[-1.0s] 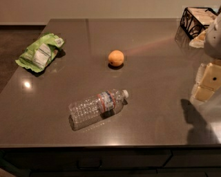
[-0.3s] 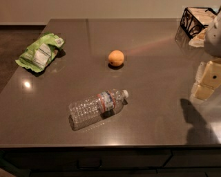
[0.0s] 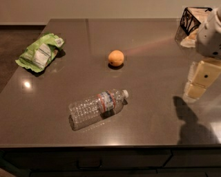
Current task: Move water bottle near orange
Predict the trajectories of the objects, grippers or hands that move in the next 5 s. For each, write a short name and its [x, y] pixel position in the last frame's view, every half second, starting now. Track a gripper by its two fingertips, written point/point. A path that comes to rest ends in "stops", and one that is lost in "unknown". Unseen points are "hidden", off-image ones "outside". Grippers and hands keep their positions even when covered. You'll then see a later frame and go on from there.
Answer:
clear plastic water bottle: [98, 107] [98, 107] [98, 107] [98, 107] [98, 107] [98, 107] [98, 107] [98, 105] [98, 101] [106, 87] [115, 76]
robot gripper: [189, 101]/[182, 44] [172, 103]/[164, 49] [159, 109]/[147, 56] [153, 115]/[136, 63] [146, 121]/[126, 70] [139, 124]/[116, 76] [128, 121]/[109, 80] [120, 116]/[105, 84] [115, 106]/[108, 88] [121, 95]/[116, 78] [127, 85]/[125, 69]

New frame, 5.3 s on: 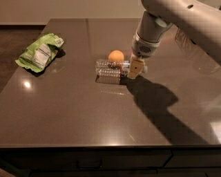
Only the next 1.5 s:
clear plastic water bottle: [121, 68] [123, 68] [125, 68] [126, 68]

